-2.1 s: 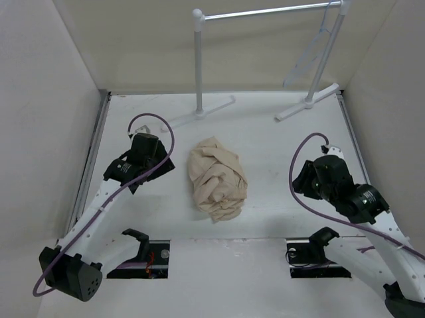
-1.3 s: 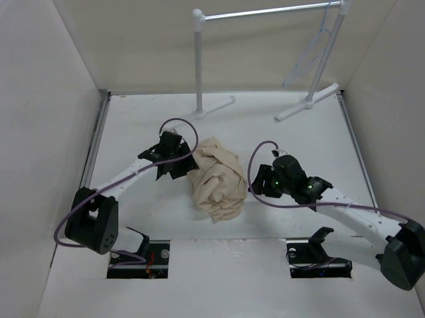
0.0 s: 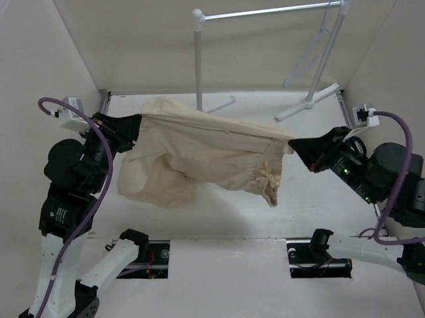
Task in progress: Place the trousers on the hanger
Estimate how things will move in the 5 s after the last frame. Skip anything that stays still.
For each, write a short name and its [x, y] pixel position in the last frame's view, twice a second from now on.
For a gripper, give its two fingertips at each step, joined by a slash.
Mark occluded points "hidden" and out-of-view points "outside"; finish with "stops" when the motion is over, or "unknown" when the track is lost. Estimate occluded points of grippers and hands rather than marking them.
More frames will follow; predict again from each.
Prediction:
beige cargo trousers: [199, 151] [244, 172] [249, 170] [249, 166] [215, 152] [226, 158] [233, 146] [229, 144] [229, 144] [228, 146] [223, 151]
robot's left gripper: [137, 114]/[139, 113] [189, 149]/[205, 145] [162, 207]/[172, 196] [166, 178]/[167, 177] [67, 132]/[68, 130] [97, 115]/[98, 113] [112, 117]/[119, 110] [152, 179]/[162, 171] [182, 170]/[188, 165] [165, 156]/[167, 154] [99, 158]/[101, 155]
robot's right gripper: [291, 138]/[291, 138] [335, 134]/[335, 134] [329, 130]/[329, 130] [327, 135]/[327, 135] [349, 152]/[349, 152] [319, 135]/[319, 135] [330, 114]/[331, 115] [314, 132]/[314, 132] [297, 179]/[305, 187] [303, 175]/[303, 175] [316, 163]/[316, 163]

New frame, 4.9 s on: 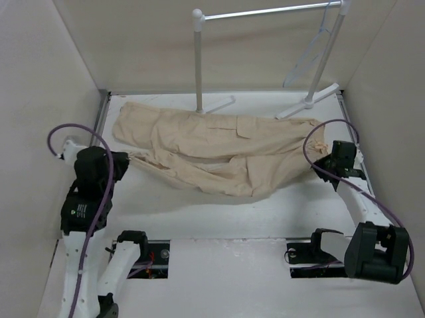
beige cargo trousers: [223, 149] [221, 157] [220, 158] [217, 166] [216, 169] [216, 167] [214, 164] stops
robot's left gripper: [124, 155]/[125, 153] [94, 188]/[96, 185] [93, 172]/[94, 169] [77, 210]/[88, 191] [122, 211]/[134, 198] [137, 187]/[139, 186] [128, 158]/[137, 151] [124, 195]/[133, 189] [130, 199]/[135, 196] [119, 184]/[121, 183] [85, 170]/[95, 162]
robot's right gripper: [314, 166]/[314, 166] [317, 172]/[317, 172] [315, 173]/[315, 173] [309, 176]/[317, 186] [288, 176]/[289, 177] [274, 177]/[280, 180] [275, 175]/[281, 179] [267, 179]/[274, 182] [262, 184]/[270, 187] [262, 183]/[269, 186] [267, 181]/[275, 184]

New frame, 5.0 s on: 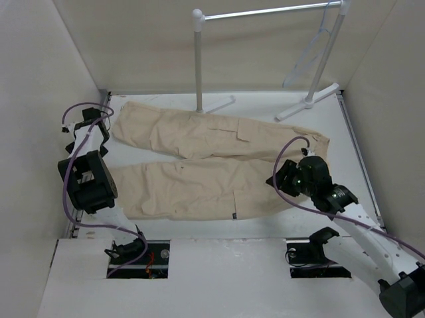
beige cargo trousers: [214, 164] [214, 164] [214, 165] [214, 166] [214, 166] [214, 166] [214, 166] [215, 164] [221, 144] [224, 132] [222, 131]
robot's left gripper: [85, 170]/[95, 162] [177, 162]/[189, 157] [187, 195]/[197, 192] [144, 200]/[155, 189] [112, 221]/[113, 206] [110, 229]/[109, 217] [111, 209]/[112, 207] [109, 196]/[110, 195] [96, 133]/[97, 132] [118, 97]/[119, 95] [111, 122]/[121, 109]
robot's right gripper: [267, 180]/[275, 184] [314, 175]/[317, 178] [310, 193]/[311, 194] [322, 178]/[329, 190] [290, 180]/[300, 188] [297, 180]/[305, 189] [318, 194]/[323, 202] [323, 197]/[323, 197] [328, 160]/[328, 160] [316, 119]/[316, 119] [312, 119]/[318, 129]

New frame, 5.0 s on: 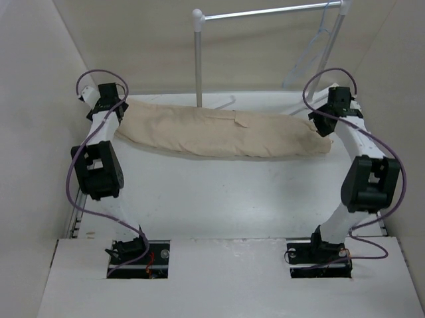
beige cargo trousers: [222, 131] [222, 131] [222, 138] [221, 151] [218, 159] [216, 163] [240, 164] [262, 165] [248, 165] [233, 165] [221, 168]
robot's left gripper: [109, 125]/[119, 110] [123, 143]/[129, 127] [123, 140]/[124, 138] [107, 175]/[110, 167] [123, 177]/[133, 161] [157, 188]/[171, 177] [155, 187]/[167, 175] [165, 171]/[179, 160] [133, 165]/[145, 150] [140, 159]/[151, 145] [194, 150]/[206, 143]
robot's right gripper: [312, 120]/[319, 130] [315, 146]/[321, 159] [322, 151]/[322, 151] [328, 167]/[329, 168] [329, 155]/[334, 171] [329, 172]/[335, 189] [342, 166]/[342, 166] [353, 117]/[353, 118] [226, 117]/[227, 117] [190, 164]/[205, 165] [265, 184]/[266, 184]

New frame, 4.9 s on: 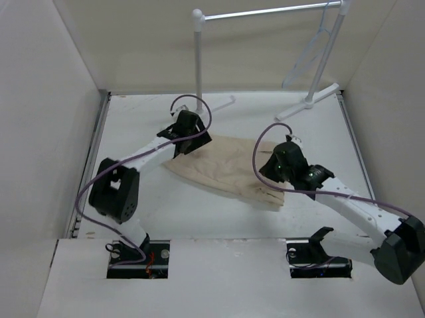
beige cargo trousers: [227, 166] [201, 174] [200, 175] [200, 175] [201, 180] stops
robot's left gripper: [195, 146]/[209, 139] [155, 172]/[168, 162] [205, 147]/[219, 142] [248, 159]/[261, 155] [241, 158]/[253, 154] [246, 148]/[260, 143] [189, 165]/[192, 163] [164, 184]/[173, 177] [172, 165]/[174, 163] [177, 168]/[182, 166] [177, 169]/[186, 164]
robot's right gripper: [260, 170]/[261, 170] [263, 200]/[265, 201] [248, 177]/[250, 178] [256, 195]/[258, 196] [261, 205]/[261, 205] [268, 195]/[270, 197] [228, 183]/[228, 183] [219, 183]/[226, 187] [289, 64]/[290, 65] [295, 62]/[300, 67] [292, 56]/[292, 57]

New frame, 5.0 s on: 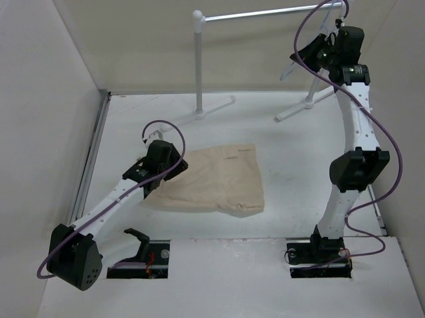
beige cargo trousers: [203, 180] [203, 180] [203, 180] [203, 180] [203, 180] [203, 180] [203, 180] [205, 179] [212, 177] [220, 176] [222, 176]
light blue wire hanger: [309, 46] [307, 52] [277, 114] [280, 139] [275, 148] [269, 164] [263, 177] [256, 178] [243, 175] [215, 175] [214, 175]
robot's left gripper: [177, 169]/[186, 164] [187, 139]/[198, 132] [242, 105]/[255, 103] [273, 135]/[284, 135] [282, 140]/[285, 140] [260, 154]/[261, 154] [256, 169]/[258, 168] [253, 174]/[255, 174] [238, 175]/[240, 175] [203, 171]/[204, 171] [213, 167]/[214, 167]
robot's right gripper: [292, 56]/[292, 57] [291, 67]/[292, 67] [266, 134]/[267, 134] [270, 158]/[270, 158] [269, 166]/[269, 166] [279, 176]/[279, 176] [259, 175]/[265, 178] [256, 180]/[263, 184] [262, 172]/[262, 172] [276, 165]/[276, 165] [274, 170]/[274, 170]

